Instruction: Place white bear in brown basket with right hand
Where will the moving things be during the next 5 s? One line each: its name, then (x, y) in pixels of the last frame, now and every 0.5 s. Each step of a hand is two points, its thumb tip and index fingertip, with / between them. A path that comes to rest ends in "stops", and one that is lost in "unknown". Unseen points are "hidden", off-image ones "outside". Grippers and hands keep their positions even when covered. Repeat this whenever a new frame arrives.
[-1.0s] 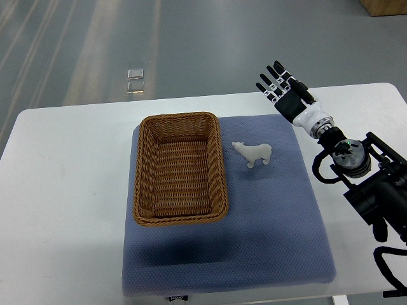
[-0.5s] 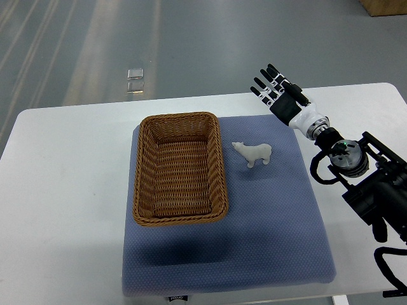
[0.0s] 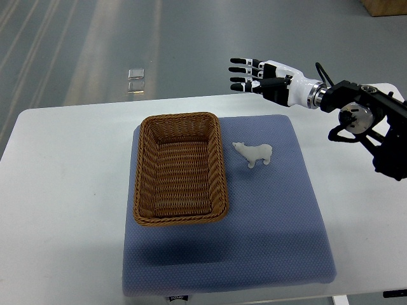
white toy bear: (254, 153) (254, 153) (254, 153) (254, 153) (255, 152) (257, 143) (253, 107) (216, 93) (179, 135) (183, 151) (189, 152)
black and white robot hand: (249, 85)/(231, 60) (264, 109)/(242, 78) (254, 137)/(235, 106) (253, 157)/(236, 128) (255, 161)/(242, 135) (257, 154)/(248, 130) (253, 119)/(246, 93) (216, 108)/(208, 78) (183, 150)/(171, 121) (187, 163)/(174, 138) (195, 166)/(179, 140)

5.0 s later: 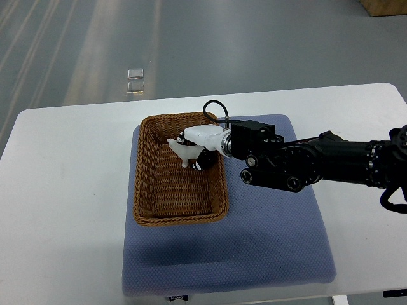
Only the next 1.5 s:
black and white robot hand: (195, 166)/(179, 140) (203, 135)/(196, 107) (212, 103)/(214, 73) (219, 78)/(228, 46)

